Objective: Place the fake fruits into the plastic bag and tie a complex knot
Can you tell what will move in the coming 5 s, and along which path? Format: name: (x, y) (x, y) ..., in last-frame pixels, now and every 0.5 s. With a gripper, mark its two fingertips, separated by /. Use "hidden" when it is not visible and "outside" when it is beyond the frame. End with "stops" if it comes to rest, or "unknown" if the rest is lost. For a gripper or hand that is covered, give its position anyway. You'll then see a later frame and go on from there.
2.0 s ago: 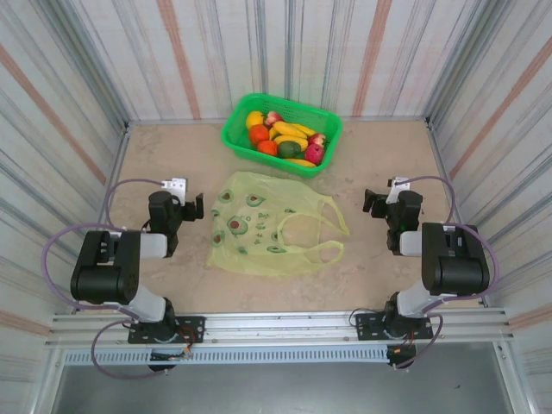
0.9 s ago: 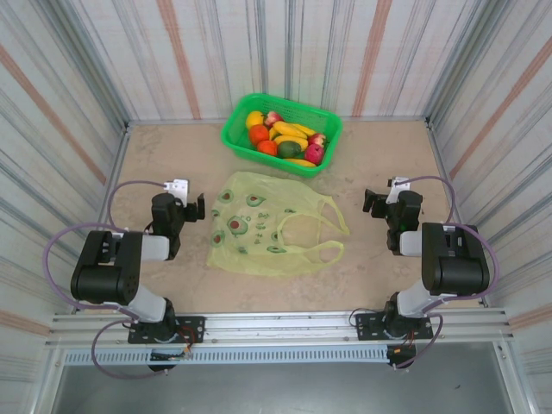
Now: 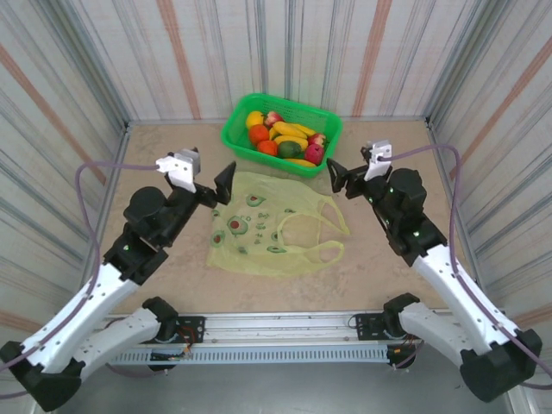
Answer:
yellow avocado-print plastic bag: (266, 225) (266, 225) (266, 225) (266, 225) (266, 225) (265, 226) (265, 226) (257, 212) (246, 189) (247, 186) (247, 184)
green plastic basket: (281, 135) (281, 135) (281, 135) (289, 136) (346, 155) (348, 156) stops
fake orange: (267, 148) (267, 148) (267, 148) (273, 152) (329, 174) (333, 175) (336, 176) stops
fake orange: (259, 135) (259, 135) (259, 135) (265, 138) (318, 160) (321, 161) (324, 162) stops
yellow fake mango: (291, 142) (291, 142) (291, 142) (298, 145) (352, 164) (355, 165) (358, 165) stops
yellow fake lemon: (254, 121) (254, 121) (254, 121) (260, 124) (308, 146) (310, 146) stops
red-yellow fake apple: (273, 119) (273, 119) (273, 119) (279, 122) (327, 141) (330, 142) (332, 143) stops
red-yellow fake apple: (317, 141) (317, 141) (317, 141) (324, 141) (378, 157) (379, 158) stops
pink-red fake pomegranate: (314, 154) (314, 154) (314, 154) (323, 153) (379, 171) (382, 171) stops
dark green fake avocado: (290, 150) (290, 150) (290, 150) (295, 151) (354, 172) (357, 172) (360, 173) stops
long curved fake banana: (292, 130) (292, 130) (292, 130) (299, 130) (350, 148) (352, 148) stops
short yellow fake banana: (290, 131) (290, 131) (290, 131) (296, 133) (348, 152) (351, 153) stops
orange-yellow oblong fake fruit: (299, 163) (299, 163) (299, 163) (310, 164) (372, 183) stops
robot's left gripper: (198, 152)/(233, 163) (204, 206)/(232, 210) (205, 206)/(234, 210) (208, 209)/(236, 215) (206, 208)/(235, 214) (201, 207)/(231, 213) (174, 205)/(206, 212) (176, 205)/(208, 212) (204, 214)/(231, 223) (226, 241)/(247, 244) (235, 241)/(251, 246)
robot's right gripper: (329, 160)/(361, 150) (333, 177)/(361, 184) (319, 157)/(342, 165) (336, 158)/(353, 163) (392, 177)/(403, 184) (314, 171)/(333, 170) (275, 260)/(295, 245) (261, 228)/(261, 228) (250, 203)/(263, 201) (294, 191)/(307, 190) (316, 212)/(329, 210)

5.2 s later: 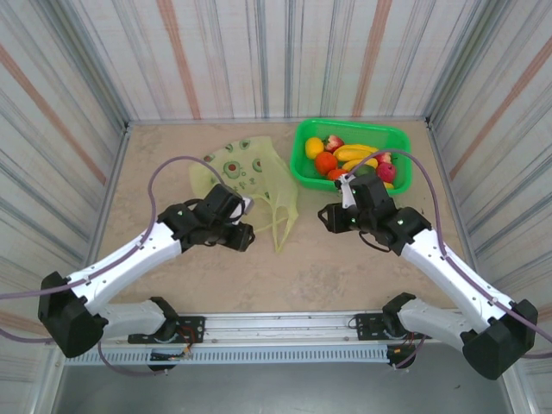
yellow avocado-print plastic bag: (248, 183) (248, 183) (248, 183) (247, 185) (240, 196) (237, 199) (236, 196) (241, 191) (239, 190) (233, 189) (228, 189)
robot's left gripper: (237, 233)/(253, 239) (240, 234)/(254, 239) (242, 239)/(250, 241) (235, 229)/(236, 229) (218, 226)/(219, 226) (212, 226)/(213, 226) (195, 217)/(195, 217) (191, 204)/(191, 204) (194, 172)/(195, 172) (212, 175)/(213, 175) (208, 178)/(208, 178)
robot's right gripper: (320, 215)/(333, 212) (320, 217)/(334, 215) (321, 217)/(334, 215) (301, 219)/(315, 215) (258, 222)/(271, 217) (257, 228)/(272, 223) (275, 214)/(275, 214) (281, 193)/(281, 193) (280, 188)/(291, 190) (247, 193)/(248, 193) (232, 210)/(247, 205)

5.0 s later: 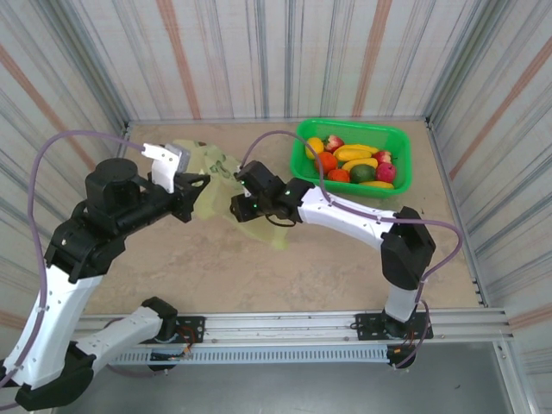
yellow avocado-print plastic bag: (228, 189) (233, 183) (236, 185) (243, 199) (247, 202) stops
fake orange: (338, 177) (338, 177) (338, 177) (338, 177) (338, 177) (338, 177) (337, 177) (336, 177) (332, 177) (328, 176) (326, 176)
dark green fake avocado: (362, 173) (362, 173) (362, 173) (362, 173) (362, 174) (362, 175) (361, 175) (359, 175) (354, 177) (350, 177) (347, 177)
robot's left gripper: (208, 178)/(208, 179) (202, 186)/(203, 186) (220, 177)/(221, 177) (219, 179)/(219, 179) (213, 167)/(213, 167) (217, 164)/(218, 164) stops
robot's right gripper: (233, 209)/(248, 204) (248, 182)/(278, 173) (238, 206)/(257, 195) (308, 154)/(329, 156) (346, 160)/(374, 166) (347, 169)/(373, 174) (352, 168)/(374, 179) (354, 158)/(370, 174) (351, 168)/(363, 181) (345, 165)/(358, 178) (348, 163)/(355, 170)

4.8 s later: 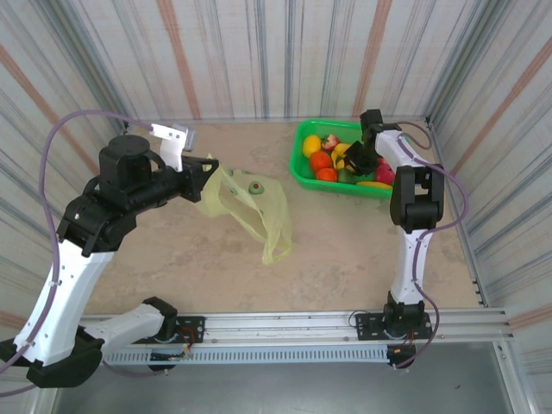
yellow avocado-print plastic bag: (249, 205) (248, 206) (248, 207) (248, 208) (248, 209) (248, 210) (248, 210) (241, 209) (237, 202) (236, 186) (233, 184)
fake orange: (326, 176) (326, 176) (326, 176) (329, 172) (336, 164) (334, 148) (265, 171) (239, 190) (234, 203) (253, 202) (245, 192)
robot's right gripper: (346, 166)/(352, 173) (336, 149)/(353, 158) (312, 167)/(339, 168) (316, 175)/(334, 175) (325, 158)/(343, 160) (323, 140)/(341, 144) (256, 162)/(271, 163) (217, 184)/(232, 184) (223, 196)/(243, 191) (240, 187)/(271, 179) (242, 177)/(265, 173)

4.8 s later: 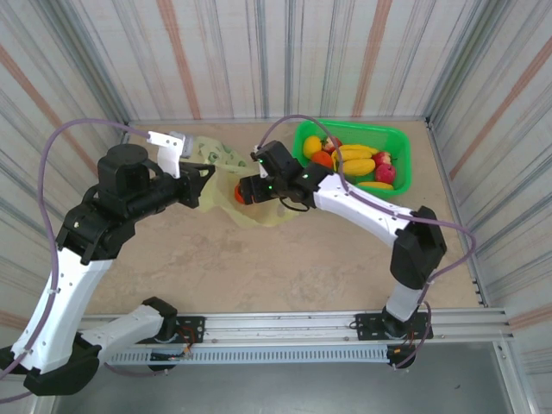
fake orange: (321, 162) (321, 162) (321, 162) (321, 162) (323, 158) (311, 147) (269, 171) (246, 191) (232, 191) (238, 199) (244, 212)
robot's right gripper: (240, 191)/(267, 184) (277, 147)/(295, 148) (308, 150)/(333, 153) (308, 162)/(333, 161) (314, 163)/(332, 163) (309, 142)/(329, 141) (253, 185)/(268, 175) (243, 205)/(258, 195) (217, 189)/(235, 181) (215, 194)/(240, 184) (231, 188)/(252, 179)

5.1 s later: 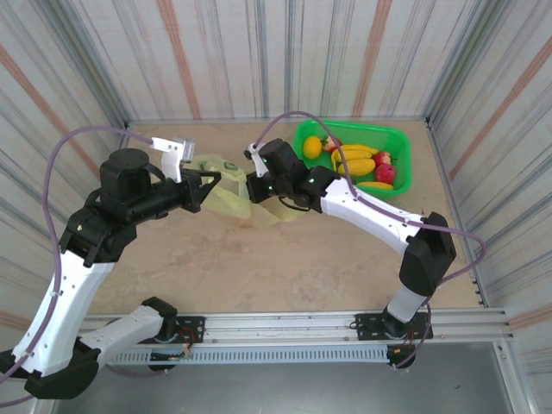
yellow fake mango: (356, 167) (356, 167) (356, 167) (356, 167) (356, 167) (356, 167) (357, 158) (342, 140) (274, 159) (241, 186) (232, 207)
robot's right gripper: (234, 189)/(254, 180) (233, 207)/(244, 202) (268, 158)/(279, 156) (340, 154)/(359, 158) (358, 159)/(375, 167) (353, 159)/(365, 173) (355, 159)/(361, 167) (356, 127)/(361, 134) (269, 154)/(279, 152) (236, 185)/(244, 180) (226, 209)/(234, 201)

